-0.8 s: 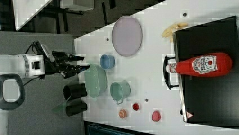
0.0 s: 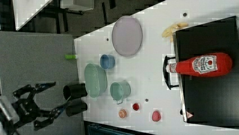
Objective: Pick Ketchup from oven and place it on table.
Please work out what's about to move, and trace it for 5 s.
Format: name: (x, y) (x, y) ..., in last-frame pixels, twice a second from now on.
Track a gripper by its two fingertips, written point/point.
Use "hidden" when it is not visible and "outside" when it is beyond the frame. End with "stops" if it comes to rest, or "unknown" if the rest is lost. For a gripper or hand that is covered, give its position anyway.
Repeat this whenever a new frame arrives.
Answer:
red ketchup bottle: (203, 66) (203, 66) (203, 66) (203, 66) (202, 66) (202, 66) (203, 68) (171, 65) (117, 60) (118, 68) (120, 75)
black two-finger gripper: (56, 83)/(69, 103) (107, 78)/(116, 100) (155, 72)/(162, 97) (175, 66)/(181, 91) (189, 61)/(193, 83) (202, 57)/(205, 76) (203, 58)/(206, 78) (170, 55)/(176, 74) (116, 48)/(125, 67) (117, 58)/(125, 74) (118, 67)/(126, 81)

